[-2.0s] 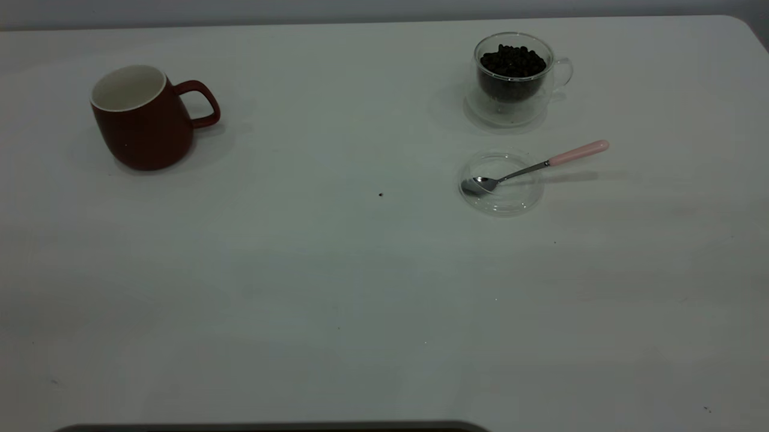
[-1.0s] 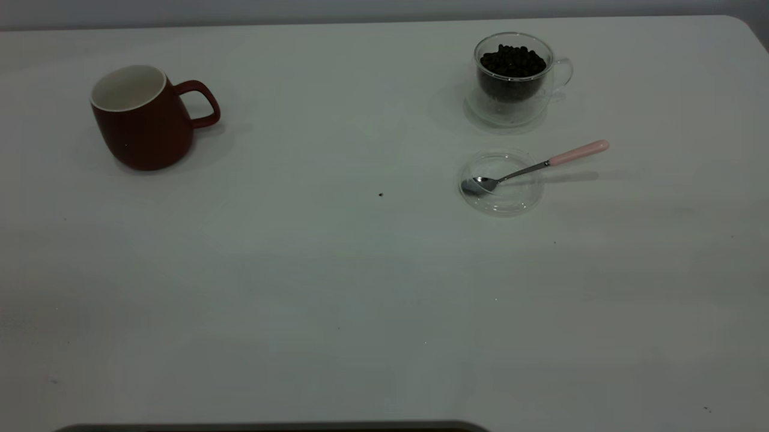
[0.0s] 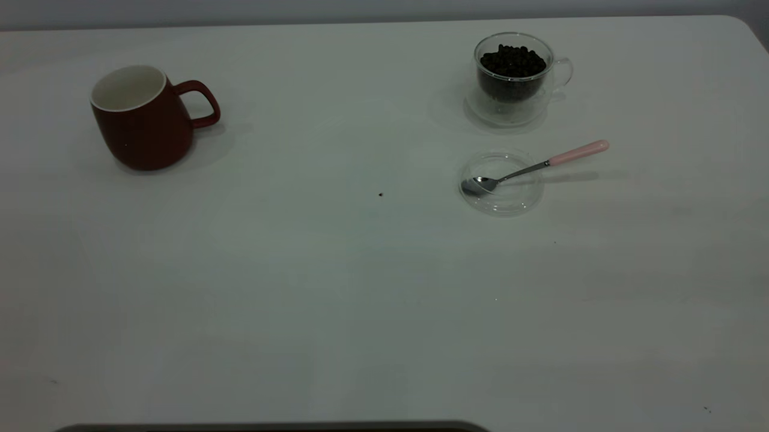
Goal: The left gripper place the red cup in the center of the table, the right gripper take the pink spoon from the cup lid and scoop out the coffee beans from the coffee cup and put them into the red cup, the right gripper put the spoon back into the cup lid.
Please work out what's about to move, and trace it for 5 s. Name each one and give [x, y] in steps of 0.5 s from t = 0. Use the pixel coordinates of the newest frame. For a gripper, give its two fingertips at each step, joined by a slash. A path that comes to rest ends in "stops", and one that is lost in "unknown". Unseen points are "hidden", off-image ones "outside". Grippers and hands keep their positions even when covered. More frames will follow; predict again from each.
red cup: [151, 116] [151, 116] [151, 116] [151, 116] [151, 116] [152, 115] [166, 109] [223, 114] [302, 119] [345, 121] [346, 122]
robot's left gripper: outside outside outside outside/[11, 110] [35, 84]/[45, 124] [90, 89]/[89, 129] [110, 95]/[106, 135] [165, 96]/[157, 137] [261, 95]/[255, 137] [291, 91]/[288, 133] outside

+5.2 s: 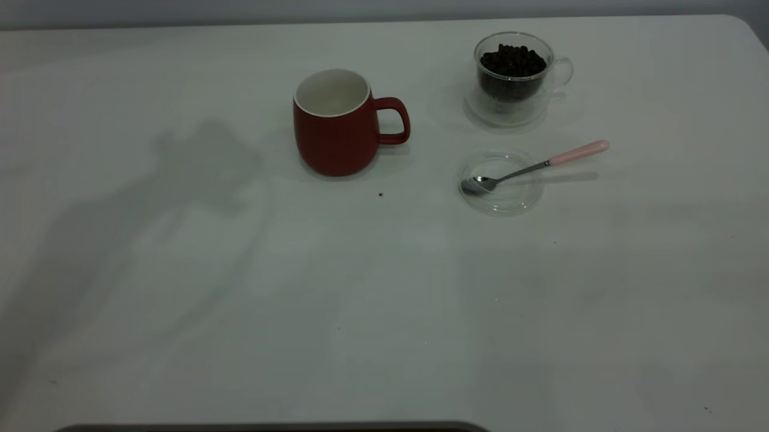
robot's right gripper: outside outside outside outside outside outside outside outside outside [647, 99]/[689, 120] [633, 99]/[657, 129]

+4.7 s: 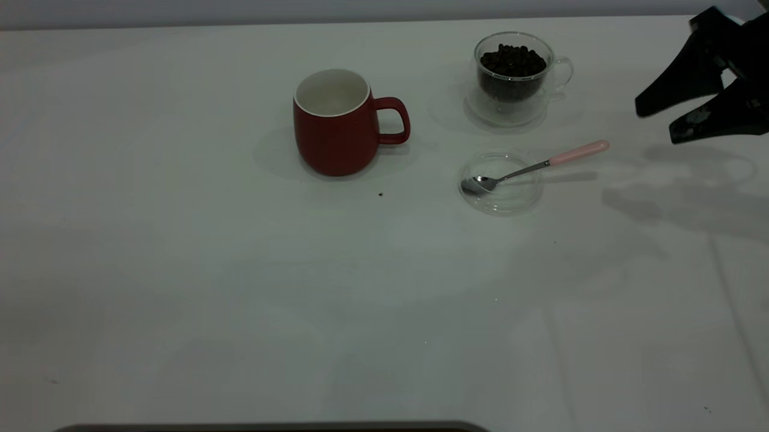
pink-handled spoon: [535, 168] [535, 168] [535, 168] [535, 168] [539, 166] [553, 161] [562, 141] [565, 99] [567, 57] [571, 43] [574, 39]
robot's right gripper: [640, 110]/[673, 137] [618, 111]/[638, 141] [599, 124]/[615, 154] [566, 137]/[583, 167] [556, 146]/[571, 171] [561, 155]/[564, 160] [612, 103]/[615, 108] outside [594, 31]/[598, 37] [584, 40]/[588, 46] [606, 29]/[608, 35]

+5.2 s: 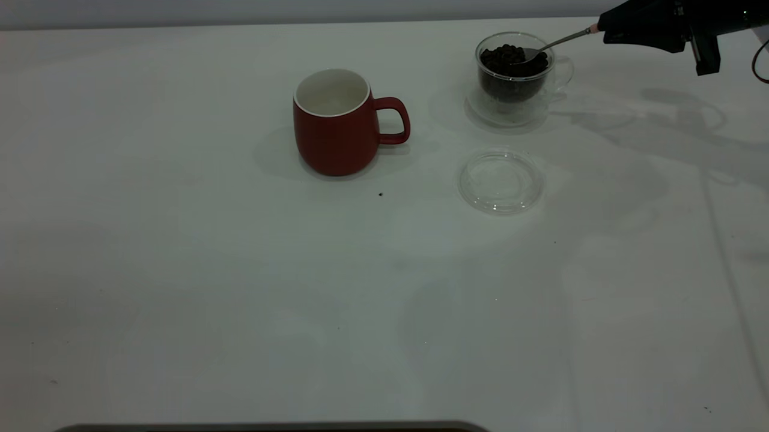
pink-handled spoon: [576, 35] [576, 23] [520, 9] [415, 37] [389, 56] [380, 32] [371, 7] [446, 54] [537, 113] [564, 143] [550, 153]
spoonful of coffee beans: [512, 54] [511, 39] [455, 22] [351, 57] [334, 82] hidden hidden hidden hidden hidden hidden
robot's right gripper: [605, 26]/[607, 33] [609, 11]/[611, 19] outside/[556, 7] [444, 24]/[447, 32] [416, 42]/[420, 48] [409, 23]/[414, 26] outside outside [609, 90]/[614, 94] [587, 141]/[592, 145] [567, 154]/[571, 159]

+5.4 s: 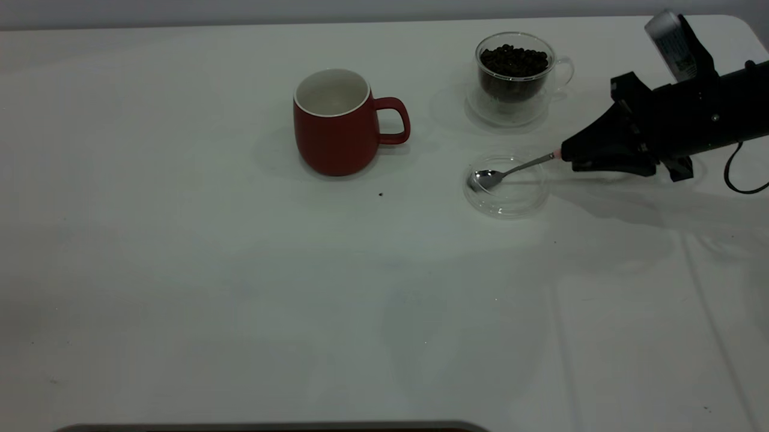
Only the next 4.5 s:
robot's right gripper: [567, 153]/[575, 162] [560, 170]/[584, 189] [566, 155]/[594, 172] [570, 139]/[599, 149] outside [726, 117]/[764, 109] outside outside outside outside

